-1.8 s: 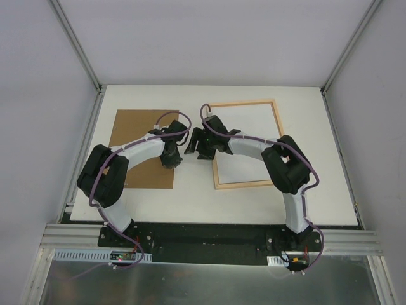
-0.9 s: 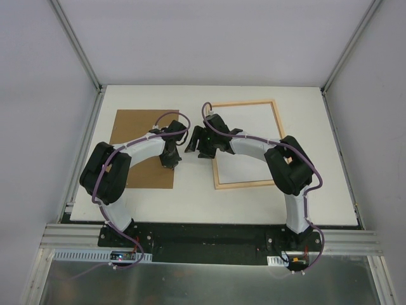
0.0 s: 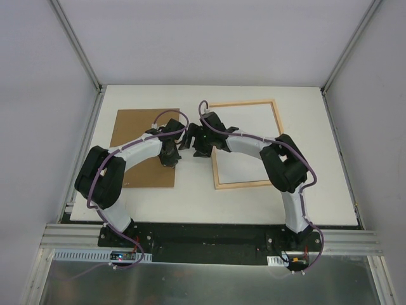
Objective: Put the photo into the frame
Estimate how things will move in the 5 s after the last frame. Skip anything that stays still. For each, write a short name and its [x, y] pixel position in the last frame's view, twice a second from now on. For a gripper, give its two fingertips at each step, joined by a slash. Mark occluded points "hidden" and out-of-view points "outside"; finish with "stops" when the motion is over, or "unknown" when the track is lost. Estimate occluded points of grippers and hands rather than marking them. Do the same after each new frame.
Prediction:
brown backing board: [143, 146] [144, 146] [145, 146] [146, 146] [155, 142] [173, 129] [233, 114] [269, 119] [279, 126] [273, 129] [254, 133]
light wooden picture frame: [248, 142] [248, 142] [248, 142] [248, 142] [248, 142] [248, 142] [248, 142] [248, 142] [248, 142] [241, 143] [220, 148]
white photo sheet: [248, 142] [248, 142] [248, 142] [248, 142] [248, 142] [248, 142] [248, 142] [248, 142] [248, 142] [241, 143] [220, 148]
robot's left gripper: [172, 164]/[173, 164] [172, 165]/[173, 164] [173, 164]/[174, 164] [175, 164]/[176, 164] [170, 157]/[180, 154] [145, 127]/[156, 122] [148, 126]/[157, 121] [186, 140]/[196, 138] [205, 148]/[214, 147] [208, 153]/[214, 152] [183, 160]/[186, 159]
robot's right gripper: [180, 149]/[194, 155] [173, 146]/[185, 154] [171, 145]/[182, 153] [167, 145]/[175, 151] [170, 145]/[170, 145] [185, 129]/[185, 129] [248, 113]/[248, 113] [285, 129]/[285, 129] [296, 130]/[296, 130] [295, 130]/[295, 130] [275, 132]/[275, 132]

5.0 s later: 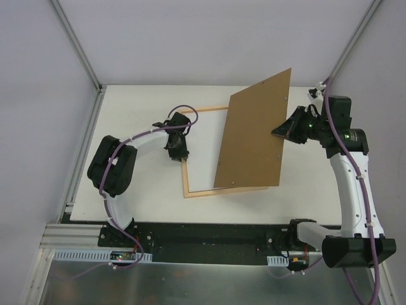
brown backing board: [253, 133] [232, 127] [222, 132] [211, 137] [202, 140] [202, 139] [202, 140] [203, 142] [204, 146] stops
light wooden picture frame: [219, 148] [208, 151] [206, 151] [205, 151] stops
white photo sheet: [219, 148] [208, 151] [206, 151] [205, 151] [204, 150] [204, 149] [204, 147] [204, 147] [204, 147] hidden hidden
robot's left gripper: [181, 160]/[184, 160] [167, 163]/[172, 162] [163, 142]/[168, 140] [159, 138]/[161, 137] [161, 138]/[163, 137] [163, 138]/[165, 137] stops
robot's right gripper: [274, 132]/[274, 132] [257, 125]/[257, 125] [249, 125]/[249, 125] [234, 132]/[234, 133] [227, 133]/[227, 133] [226, 132]/[226, 132] [225, 135]/[225, 135] [227, 140]/[228, 141] [232, 144]/[238, 148] [238, 146]/[247, 148] [236, 152]/[247, 154]

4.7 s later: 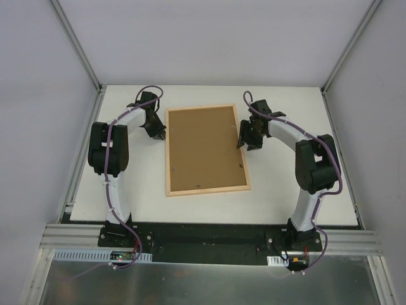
robot's left gripper: [164, 138]/[165, 138] [165, 139]/[166, 139] [165, 140]/[166, 139] [165, 140]/[167, 139] [165, 140]/[167, 139] [165, 140]/[167, 139] [165, 140]/[167, 139] [161, 150]/[166, 147] [166, 165]/[175, 162] [167, 167]/[175, 166] [168, 167]/[174, 166]
robot's right gripper: [238, 147]/[247, 149] [238, 160]/[251, 162] [239, 168]/[252, 169] [240, 167]/[248, 167] [243, 166]/[248, 166] stops

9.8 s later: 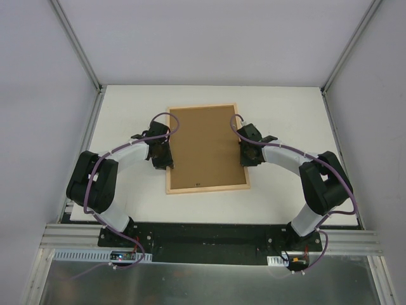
robot's left gripper: [166, 169]/[171, 167] [165, 169]/[169, 168] [163, 173]/[171, 172] [173, 192]/[185, 185] [182, 190]/[192, 180] [172, 183]/[181, 174] [169, 183]/[179, 175] [169, 183]/[179, 175] [169, 182]/[179, 174] [163, 172]/[174, 166] [164, 174]/[174, 167]
robot's right gripper: [244, 165]/[246, 165] [244, 165]/[246, 165] [243, 165]/[246, 165] [243, 165]/[246, 165] [240, 165]/[242, 166] [233, 168]/[236, 169] [231, 169]/[238, 169] [233, 166]/[234, 166] [234, 168]/[234, 168] [226, 177]/[227, 178] [219, 180]/[224, 181]

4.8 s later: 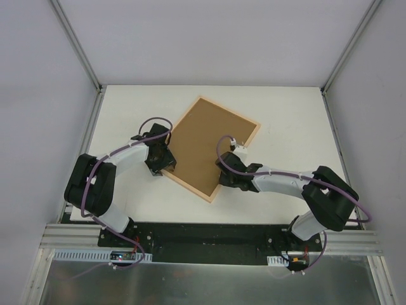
brown backing board: [206, 146] [207, 145] [207, 145] [204, 146] [204, 148] [205, 148] [209, 148] [212, 149] stops
light wooden picture frame: [206, 146] [207, 145] [207, 145] [204, 146] [204, 148] [205, 148] [209, 148] [212, 149] stops
robot's left gripper: [163, 173]/[174, 167] [164, 175]/[172, 170] [165, 173]/[169, 170] [163, 173]/[167, 171] [162, 175]/[166, 173] [163, 176]/[166, 173] [172, 179]/[175, 177] [177, 182]/[181, 180] stops
robot's right gripper: [220, 180]/[225, 181] [216, 182]/[223, 183] [216, 176]/[229, 178] [242, 151]/[259, 156] [240, 151]/[254, 153] [245, 150]/[249, 151] [250, 146]/[253, 147] [251, 145]/[258, 146] stops

